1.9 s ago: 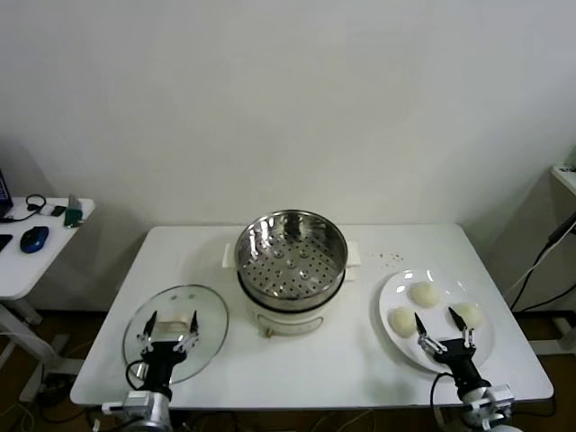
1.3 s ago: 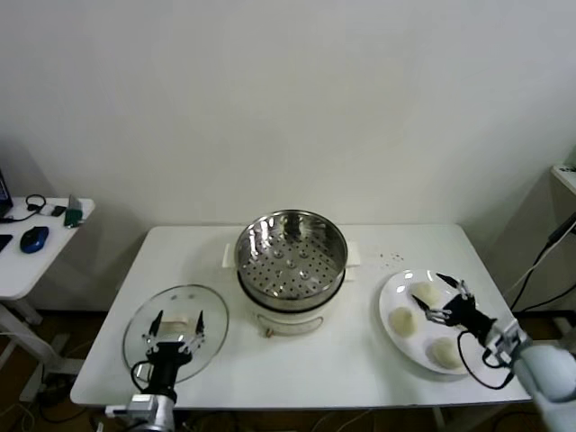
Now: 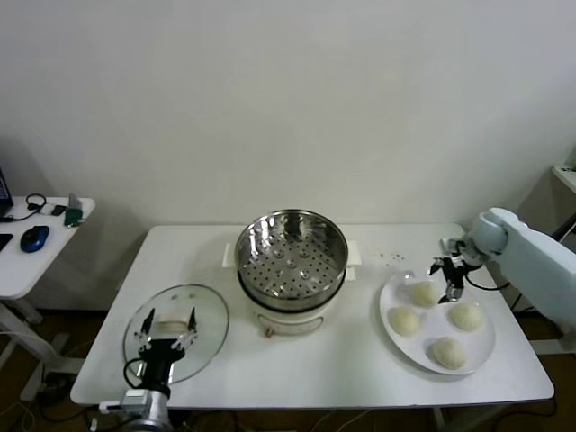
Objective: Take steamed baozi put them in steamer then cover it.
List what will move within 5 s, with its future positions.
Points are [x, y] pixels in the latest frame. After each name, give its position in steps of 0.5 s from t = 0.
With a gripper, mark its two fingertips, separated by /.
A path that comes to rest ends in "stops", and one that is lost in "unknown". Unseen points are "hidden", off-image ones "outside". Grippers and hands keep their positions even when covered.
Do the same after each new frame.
white baozi: [425, 293] [424, 293] [421, 284] [417, 263] [386, 214] [331, 203] [298, 222] [292, 237] stops
robot's left gripper: [153, 309]/[192, 308] [150, 311]/[189, 310] [147, 315]/[186, 313] [148, 318]/[187, 316] [150, 317]/[189, 316] [146, 314]/[187, 314] [142, 312]/[184, 312] [139, 312]/[181, 312] [136, 314]/[179, 314] [139, 315]/[181, 314] [142, 313]/[184, 312]
robot's right gripper: [428, 277]/[436, 305] [423, 280]/[431, 307] [421, 280]/[429, 303] [410, 245]/[423, 267] [365, 194]/[388, 211] [306, 203]/[332, 211] [282, 226]/[307, 230] [282, 239]/[309, 243] [285, 229]/[316, 234] [331, 194]/[358, 215] [397, 243]/[408, 274]

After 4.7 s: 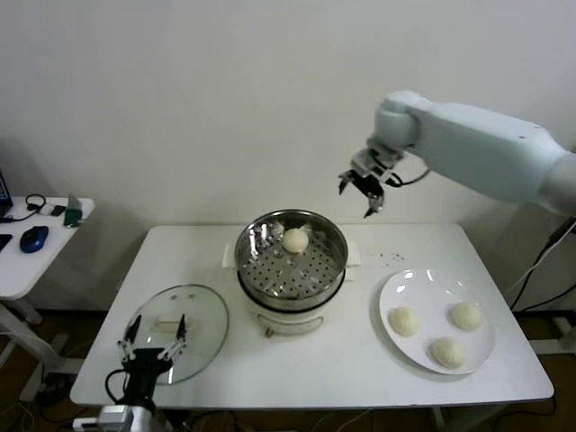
white baozi: [403, 321] [403, 321] [403, 321] [403, 320] [402, 318] [394, 292] [372, 227] [307, 219] [281, 239] [267, 263] [267, 264]
robot's left gripper: [140, 316]/[182, 315] [142, 316]/[184, 315] [139, 320]/[181, 318] [138, 321]/[180, 319] [137, 321]/[179, 318] [140, 320]/[182, 318] [155, 318]/[196, 318] [155, 311]/[196, 311] [150, 309]/[191, 310] stops
robot's right gripper: [364, 202]/[383, 230] [405, 271]/[415, 302] [410, 306]/[418, 337] [403, 305]/[410, 335] [402, 310]/[408, 334] [408, 274]/[412, 298] [370, 206]/[371, 229] [295, 212]/[296, 235] [271, 244]/[273, 267] [270, 250]/[274, 278] [302, 226]/[309, 255]

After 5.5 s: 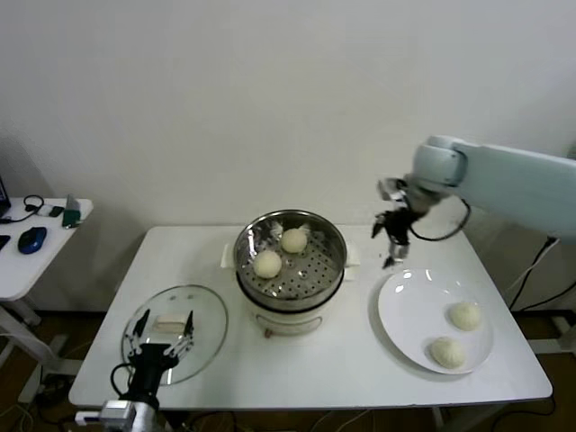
white baozi: [447, 352] [447, 352] [447, 352] [446, 351] [441, 338] [421, 278] [361, 233] [314, 251] [300, 276] [296, 280] [295, 280]
robot's right gripper: [388, 251]/[398, 282] [428, 311]/[441, 345] [439, 330]/[453, 363] [442, 337]/[454, 366] [441, 335]/[452, 360] [411, 263]/[430, 285] [341, 220]/[367, 232] [296, 253]/[324, 257] [287, 281]/[315, 281] [283, 274]/[318, 274] [329, 222]/[361, 238]

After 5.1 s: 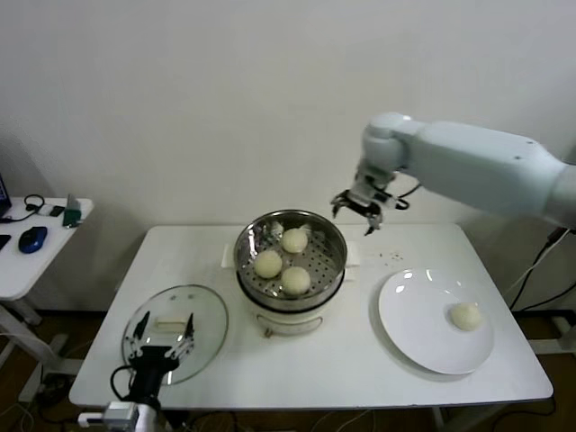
white baozi: [465, 316] [465, 316] [465, 316] [463, 312] [461, 307] [451, 289] [400, 237] [343, 226] [318, 243] [316, 256] [316, 257]
robot's left gripper: [148, 312]/[190, 314] [150, 311]/[192, 313] [150, 313]/[192, 315] [149, 315]/[192, 316] [150, 314]/[193, 315] [155, 314]/[197, 316] [173, 310]/[214, 314] [177, 306]/[218, 311] [171, 309]/[212, 313] stops
robot's right gripper: [349, 216]/[378, 237] [434, 258]/[449, 289] [470, 297]/[481, 328] [467, 301]/[478, 331] [458, 302]/[468, 327] [450, 277]/[456, 301] [394, 216]/[395, 239] [337, 216]/[339, 238] [317, 238]/[320, 261] [317, 244]/[321, 269] [315, 229]/[320, 257]

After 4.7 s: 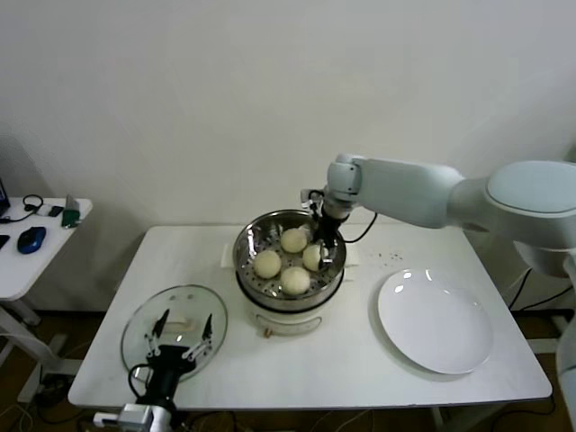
glass lid with white handle: [176, 335] [176, 335] [176, 335] [176, 335] [176, 335] [176, 335] [176, 335] [174, 334] [173, 333] [168, 330] [147, 314]
robot's left gripper: [168, 310]/[209, 314] [167, 307]/[208, 311] [166, 300]/[208, 306] [159, 293]/[201, 303] [157, 294]/[182, 317] [168, 301]/[176, 325] [172, 302]/[175, 325] [171, 293]/[176, 315] [174, 298]/[176, 309] [172, 301]/[173, 303] [152, 284]/[153, 286]
robot's right gripper: [316, 241]/[321, 268] [317, 216]/[322, 246] [321, 180]/[313, 212] [364, 162]/[340, 186] [418, 202]/[386, 215] [460, 247]/[426, 254] [473, 262]/[437, 267] [468, 268]/[433, 273] [463, 270]/[428, 276] [463, 268]/[428, 274] [461, 262]/[426, 269]

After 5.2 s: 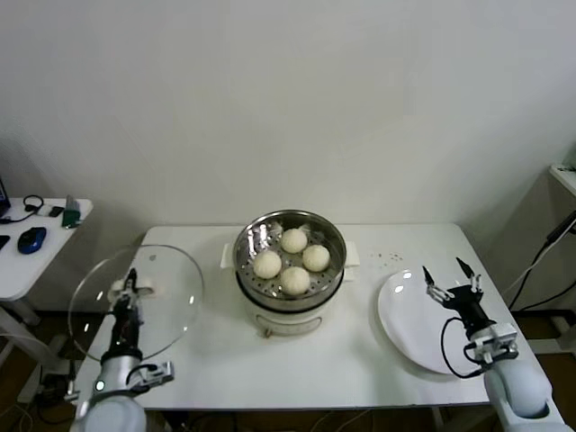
glass lid with white handle: [136, 304] [157, 272] [225, 252] [276, 248] [291, 252] stops
robot's left gripper: [136, 271]/[137, 273] [149, 237]/[150, 239] [222, 212]/[223, 215] [279, 212]/[279, 215] [295, 215]/[295, 217] [291, 218]/[291, 221] [289, 220]/[289, 222] [291, 221]/[291, 224] [292, 219]/[292, 228] [290, 212]/[293, 238] [270, 218]/[277, 245]
robot's right gripper: [459, 258]/[424, 266] [454, 251]/[420, 259] [467, 256]/[433, 264] [477, 263]/[442, 270] [479, 266]/[445, 273] [478, 268]/[444, 275] [476, 268]/[441, 275] [474, 268]/[440, 274] [474, 268]/[440, 275] [472, 266]/[438, 272] [467, 264]/[433, 270]

